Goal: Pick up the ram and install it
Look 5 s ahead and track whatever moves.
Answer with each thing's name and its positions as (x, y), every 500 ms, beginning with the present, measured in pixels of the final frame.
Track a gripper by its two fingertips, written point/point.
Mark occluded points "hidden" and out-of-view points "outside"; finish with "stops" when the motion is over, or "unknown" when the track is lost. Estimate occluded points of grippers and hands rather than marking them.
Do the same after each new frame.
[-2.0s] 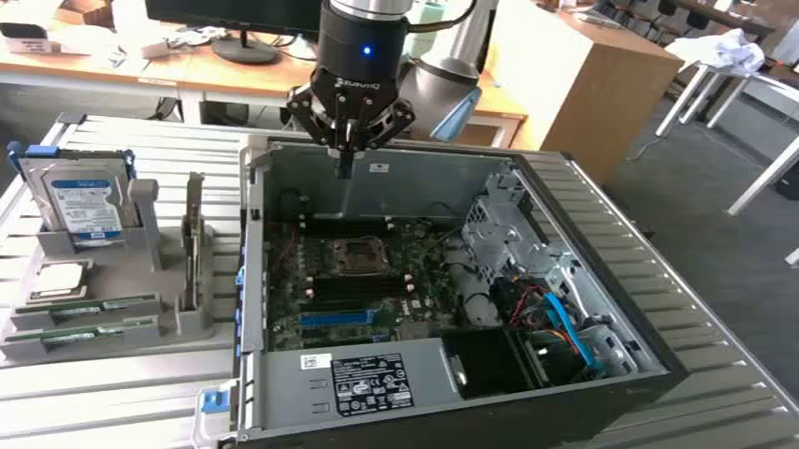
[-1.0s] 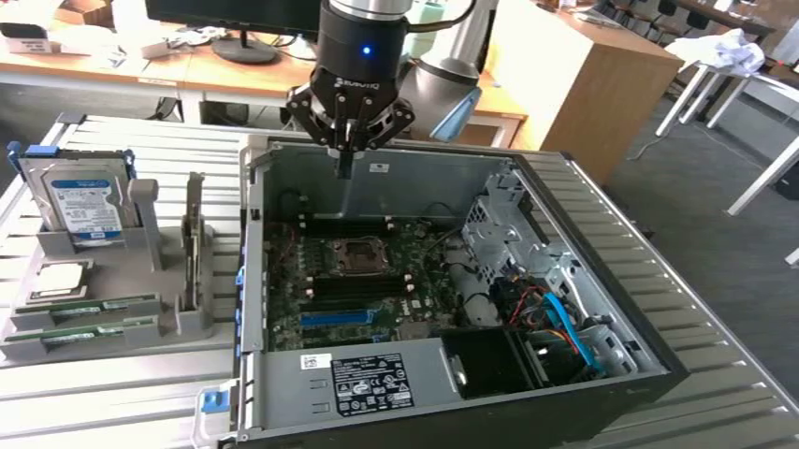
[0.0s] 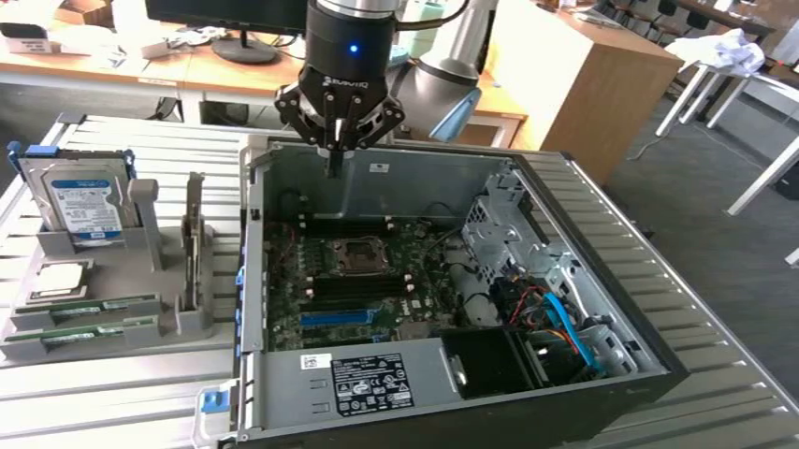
gripper: (334, 174)/(333, 174) (326, 174)/(325, 174) (320, 174)/(320, 174) (316, 174)/(316, 174) (313, 174)/(313, 174) (310, 173)/(310, 173) (302, 173)/(302, 173) (294, 173)/(294, 173) (287, 173)/(287, 173) (280, 172)/(280, 172) (275, 172)/(274, 172)

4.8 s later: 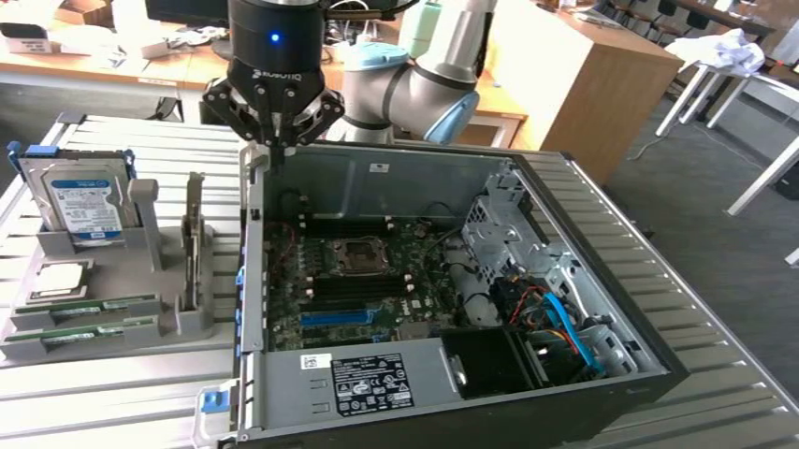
gripper: (277, 172)/(277, 172) (272, 172)/(271, 172) (266, 172)/(266, 172) (261, 172)/(261, 172) (255, 172)/(255, 172) (248, 171)/(248, 171) (241, 171)/(240, 171) (234, 171)/(234, 171) (228, 171)/(228, 171) (222, 171)/(222, 170) (218, 170)/(218, 170)

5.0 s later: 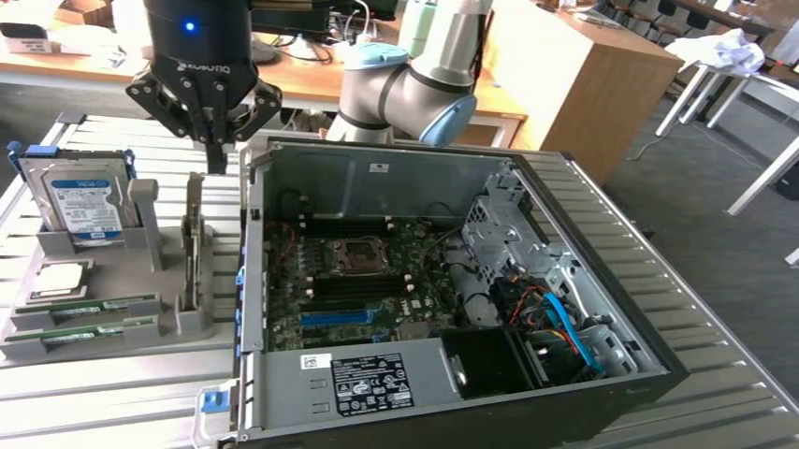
gripper: (218, 170)/(218, 170) (214, 170)/(214, 170) (208, 170)/(208, 170) (200, 170)/(200, 170) (193, 169)/(192, 169) (185, 169)/(185, 169) (177, 169)/(177, 169) (169, 169)/(169, 169) (158, 168)/(157, 168) (146, 168)/(146, 168) (141, 168)/(140, 168)

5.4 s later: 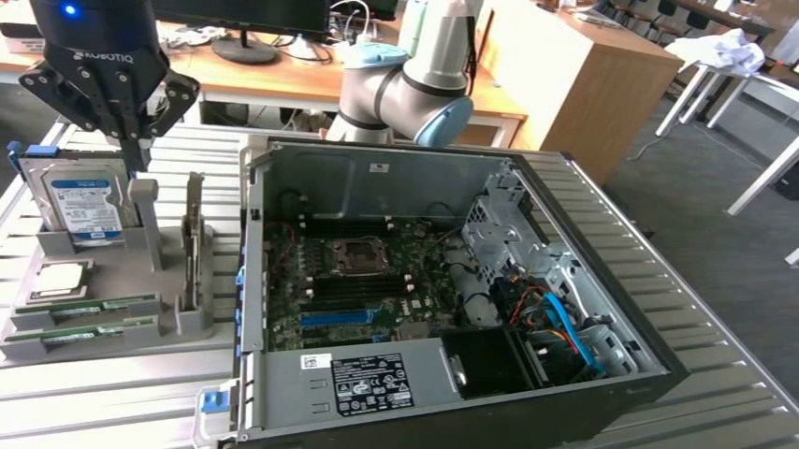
gripper: (140, 168)/(140, 168) (140, 169)/(140, 169) (139, 171)/(139, 171) (138, 173)/(138, 173) (137, 176)/(137, 176) (136, 179)/(136, 179) stops

